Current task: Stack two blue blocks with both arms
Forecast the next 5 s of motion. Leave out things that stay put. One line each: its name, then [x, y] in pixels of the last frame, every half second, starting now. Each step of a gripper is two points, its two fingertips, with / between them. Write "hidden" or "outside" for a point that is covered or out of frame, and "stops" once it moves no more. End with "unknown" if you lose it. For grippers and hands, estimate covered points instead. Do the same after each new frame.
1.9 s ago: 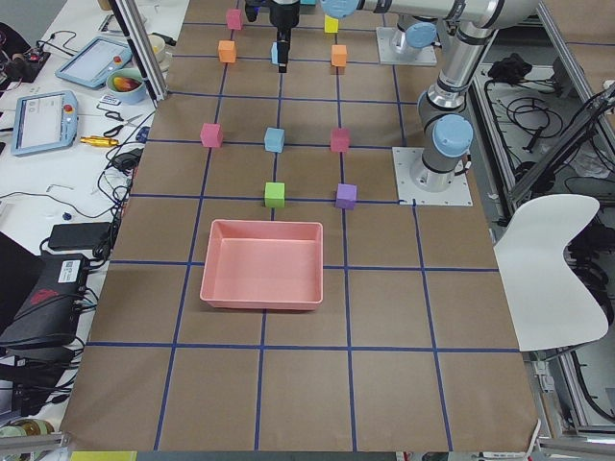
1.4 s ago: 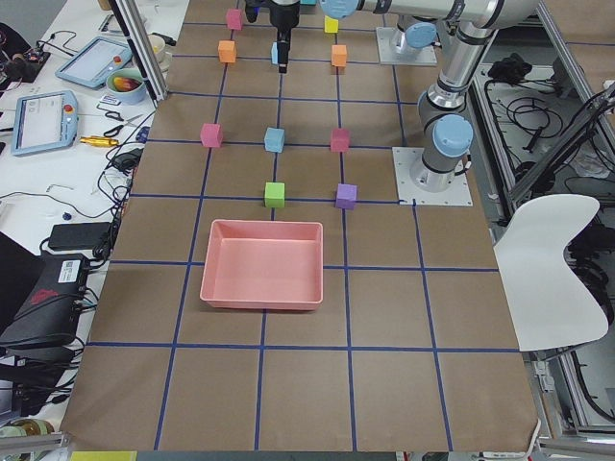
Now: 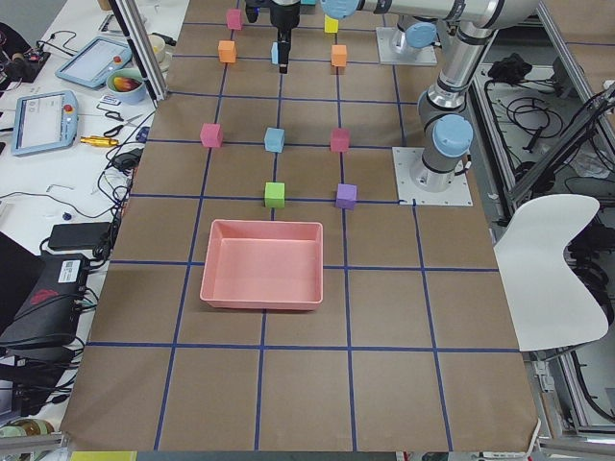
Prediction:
light blue block: [279, 53] [279, 53] [279, 53] [279, 53] [279, 53] [279, 53] [278, 53] [278, 53] [277, 53] [269, 62] [259, 75]
right gripper: [283, 73]/[283, 60] [283, 73]/[283, 60] [283, 73]/[283, 60] [283, 73]/[283, 60] [284, 73]/[284, 61] [285, 74]/[285, 61] [286, 76]/[286, 63] [288, 79]/[288, 66] [291, 83]/[290, 69] [284, 96]/[284, 83] [274, 115]/[274, 101]
left gripper: outside outside outside outside outside outside [275, 35]/[275, 25] [275, 43]/[276, 33] [276, 51]/[277, 42] [268, 63]/[269, 53] [257, 76]/[258, 66]

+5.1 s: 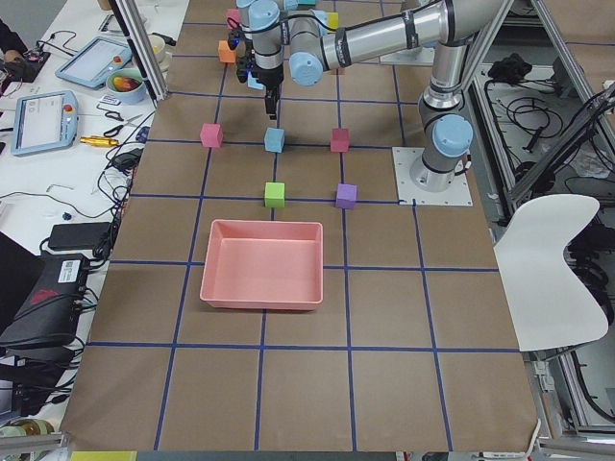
light blue block: [275, 139] [275, 139] [275, 139] [273, 136] [271, 130] [268, 124] [269, 105] [270, 86] [271, 78] stops
light blue block: [257, 78] hidden hidden hidden hidden [274, 92] stops
right gripper: [272, 119]/[272, 105] [270, 132]/[271, 118] [271, 141]/[272, 128] [271, 140]/[272, 128] [268, 133]/[269, 122] [266, 125]/[267, 115] [267, 107]/[268, 96] [268, 88]/[269, 78] [269, 80]/[270, 69] [270, 83]/[271, 70] [263, 75]/[264, 62]
left gripper: [255, 79]/[256, 69] [266, 89]/[267, 79] [271, 95]/[272, 83] [271, 81]/[272, 69] [268, 52]/[269, 40] [266, 23]/[266, 12] outside outside outside outside outside

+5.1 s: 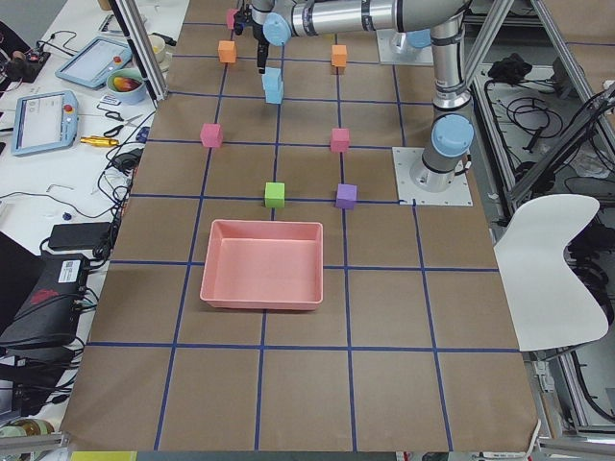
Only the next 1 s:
right gripper: [261, 73]/[262, 60] [269, 70]/[270, 57] [277, 66]/[277, 53]

